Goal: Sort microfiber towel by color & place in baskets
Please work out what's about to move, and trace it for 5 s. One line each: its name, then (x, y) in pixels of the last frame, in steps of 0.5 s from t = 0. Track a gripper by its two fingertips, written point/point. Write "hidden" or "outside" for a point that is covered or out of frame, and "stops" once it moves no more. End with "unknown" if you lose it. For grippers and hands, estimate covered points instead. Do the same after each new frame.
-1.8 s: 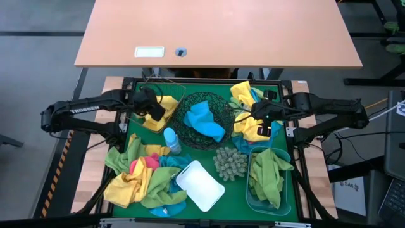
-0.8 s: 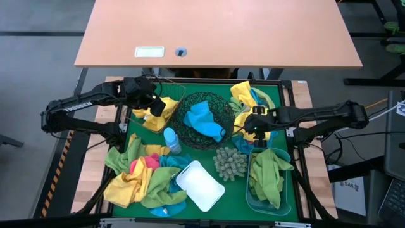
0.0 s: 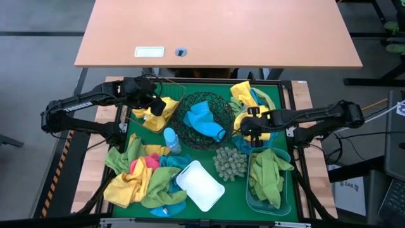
yellow towel: (251, 127) (250, 124) (244, 117) (237, 110) (235, 110) (232, 110) (227, 107) (210, 91) (193, 75) (180, 74) (168, 82)
robot's left gripper: (162, 103)/(165, 105) (170, 99)/(173, 102) (189, 96)/(190, 100) (212, 98)/(214, 105) (223, 99)/(226, 109) (226, 100)/(228, 109) (227, 103)/(227, 105) (222, 93)/(222, 93) (192, 66)/(192, 66) (166, 60)/(166, 60) (157, 76)/(157, 76)
robot's right gripper: (247, 130)/(247, 126) (246, 124)/(246, 124) (241, 97)/(241, 97) (244, 86)/(244, 86) (237, 92)/(237, 92) (232, 87)/(232, 87) (232, 87)/(232, 87) (234, 82)/(237, 74) (241, 85)/(244, 76) (249, 93)/(252, 85) (255, 99)/(257, 92)

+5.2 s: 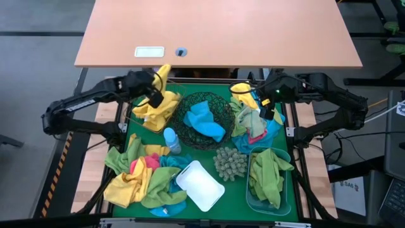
yellow towel: (162, 85) (165, 100) (165, 101) stops
robot's left gripper: (155, 86)/(155, 87) (157, 97)/(158, 98) (156, 95)/(158, 98) (156, 95)/(158, 98) (156, 95)/(158, 98) (156, 95)/(158, 97) (154, 93)/(157, 95) (153, 94)/(156, 96) (155, 93)/(158, 97) (153, 95)/(156, 99) (166, 99)/(169, 103)
robot's right gripper: (255, 99)/(257, 92) (255, 99)/(257, 92) (253, 104)/(255, 96) (244, 120)/(245, 113) (239, 124)/(239, 117) (239, 124)/(239, 119) (239, 122)/(239, 122) (239, 122)/(239, 122) (241, 123)/(241, 122) (241, 123)/(241, 123) (245, 118)/(245, 118)

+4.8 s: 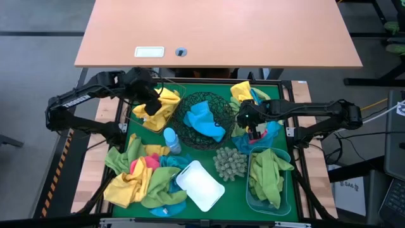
pale green towel: (252, 122) (253, 120) (256, 111) (265, 124) (274, 141) (270, 156) (280, 186) (273, 178) (271, 179) stops
robot's left gripper: (159, 99)/(162, 103) (177, 99)/(178, 103) (189, 101)/(191, 106) (192, 104)/(194, 109) stops
robot's right gripper: (243, 122)/(243, 122) (246, 111)/(246, 111) (258, 97)/(258, 97) (285, 104)/(285, 104) (289, 118)/(289, 118) (291, 162)/(291, 162) (299, 171)/(299, 171) (289, 175)/(289, 175) (274, 174)/(274, 174) (259, 173)/(259, 173) (256, 175)/(256, 174)

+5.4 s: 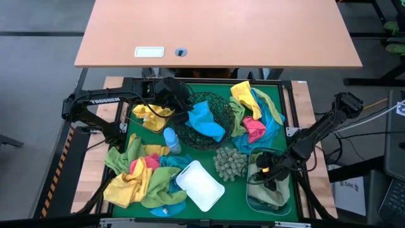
pale green towel: (269, 182) (273, 184) (275, 182) (277, 180) stops
pink towel: (254, 129) (254, 129) (254, 129) (254, 129) (254, 129) (253, 129) (253, 129) (250, 127) (231, 128) (213, 155) (202, 173)
robot's left gripper: (193, 104)/(194, 109) (193, 104)/(194, 108) (194, 102)/(195, 107) (194, 102)/(195, 107) (194, 102)/(195, 107) (194, 103)/(195, 107) (190, 105)/(191, 110) (158, 116)/(159, 120) (141, 123)/(142, 127) stops
robot's right gripper: (256, 180)/(256, 175) (261, 188)/(260, 178) (266, 179)/(266, 168) (258, 155)/(259, 143) (252, 130)/(255, 120) (251, 132)/(254, 122) (252, 128)/(252, 126) (249, 120)/(249, 120) (237, 111)/(237, 111) (217, 155)/(217, 155) (201, 172)/(201, 172)

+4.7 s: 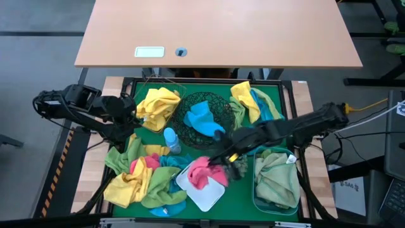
pink towel: (206, 172) (199, 174) (200, 184) stops
robot's left gripper: (140, 123)/(141, 127) (140, 123)/(141, 127) (140, 123)/(141, 127) (140, 123)/(141, 127) (131, 128)/(134, 132) (130, 133)/(134, 137) (132, 149)/(137, 154) (138, 158)/(144, 163) (139, 165)/(145, 170) (139, 167)/(145, 172) (136, 167)/(141, 172)
robot's right gripper: (207, 164)/(207, 164) (201, 175)/(200, 175) (207, 190)/(207, 190) (203, 185)/(202, 182) (204, 188)/(200, 177) (204, 189)/(200, 177) (207, 192)/(202, 181) stops

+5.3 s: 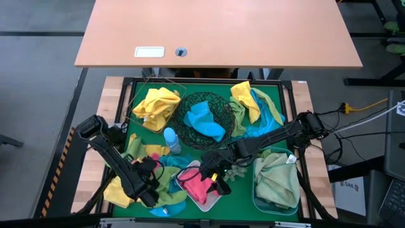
yellow towel: (131, 182) (131, 182) (133, 181) (140, 178) (148, 172) (157, 162) (171, 135) (174, 117) (169, 113) (164, 108) (160, 107)
robot's left gripper: (139, 167)/(142, 170) (143, 170)/(143, 170) (149, 169)/(149, 169) (160, 166)/(160, 166) (168, 156)/(168, 156) (170, 140)/(170, 140) (165, 110)/(165, 110) (146, 66)/(146, 66) (152, 68)/(152, 68) (153, 81)/(153, 81) (166, 108)/(166, 108)
robot's right gripper: (207, 192)/(202, 181) (210, 191)/(204, 180) (217, 180)/(212, 167) (219, 176)/(215, 164) stops

